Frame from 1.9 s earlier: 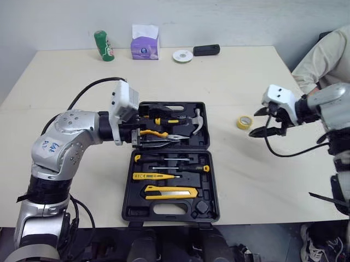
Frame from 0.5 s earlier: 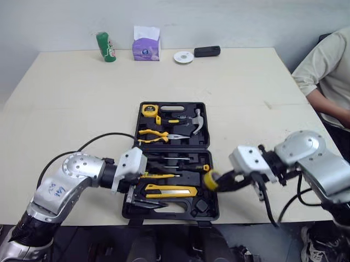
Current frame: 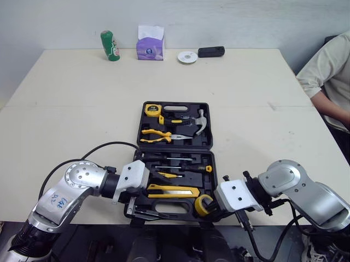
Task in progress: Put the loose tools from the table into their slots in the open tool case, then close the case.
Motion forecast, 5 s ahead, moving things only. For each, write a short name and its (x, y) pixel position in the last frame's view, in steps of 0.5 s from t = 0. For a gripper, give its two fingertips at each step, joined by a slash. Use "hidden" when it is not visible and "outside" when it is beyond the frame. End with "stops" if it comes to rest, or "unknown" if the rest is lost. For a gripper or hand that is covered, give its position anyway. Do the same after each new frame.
yellow tape roll: (204, 205) (199, 203) (206, 197) (206, 195) (205, 199) (205, 202) (204, 206) (204, 206) (204, 206) (204, 206) (208, 205)
left gripper: (172, 182)/(170, 216) (172, 182)/(169, 217) (173, 182)/(171, 217) (174, 180)/(172, 215) (176, 181)/(172, 217) (178, 182)/(173, 218) (179, 184)/(174, 220) (179, 184)/(174, 220) (148, 164)/(149, 189) (125, 151)/(128, 162) (135, 149)/(135, 152)
right gripper: (206, 206)/(203, 217) (194, 198)/(199, 225) (196, 191)/(197, 219) (204, 191)/(203, 219) (201, 191)/(202, 217) (199, 191)/(201, 214) (196, 191)/(200, 211) (194, 206)/(193, 210) (209, 176)/(209, 179) (217, 156)/(217, 158) (214, 150)/(214, 153)

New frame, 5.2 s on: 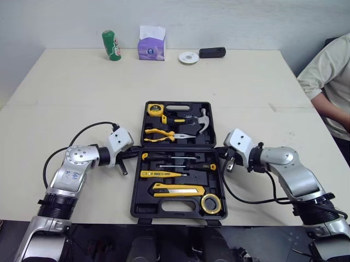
yellow tape roll: (211, 204) (210, 204) (208, 204) (207, 203) (206, 187) (204, 169) (204, 169) hidden hidden hidden hidden
black plastic tool case: (179, 162) (178, 162) (175, 163) (175, 162) (176, 141) (177, 121) (177, 145) (179, 151) (179, 151) (181, 151) (188, 152)
left gripper: (144, 148)/(144, 151) (142, 146)/(142, 148) (140, 134)/(139, 136) (144, 132)/(143, 136) (144, 117)/(144, 121) (140, 102)/(144, 107) (111, 124)/(121, 132) (44, 145)/(61, 158) (72, 133)/(88, 150) (104, 124)/(114, 139) (126, 133)/(131, 142)
right gripper: (213, 148)/(213, 151) (216, 146)/(216, 149) (210, 136)/(210, 138) (204, 132)/(204, 136) (208, 118)/(208, 122) (216, 107)/(212, 111) (239, 125)/(226, 134) (286, 152)/(279, 169) (272, 154)/(263, 176) (247, 158)/(241, 181) (239, 160)/(235, 173)

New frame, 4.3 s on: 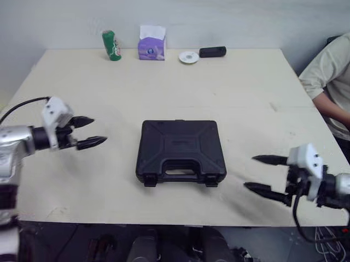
black plastic tool case: (179, 151) (185, 152) (192, 152) (195, 152) (196, 152) (194, 153) (191, 153) (187, 153) (190, 153) (195, 154) (192, 154)
left gripper: (95, 120)/(108, 138) (117, 129)/(124, 141) (140, 138)/(141, 144) (177, 141)/(176, 144) (223, 139)/(222, 142) (232, 141)/(231, 143) (232, 143)/(231, 145) (230, 145)/(229, 147) (201, 136)/(200, 140) (191, 173)/(189, 176) (189, 182)/(187, 184)
right gripper: (251, 158)/(243, 185) (242, 160)/(237, 176) (233, 161)/(231, 168) (233, 161)/(232, 163) (239, 158)/(238, 160) (237, 157)/(237, 159) (234, 155)/(233, 158) (229, 155)/(228, 157) (236, 172)/(235, 175) (210, 194)/(210, 197) (197, 192)/(197, 195)

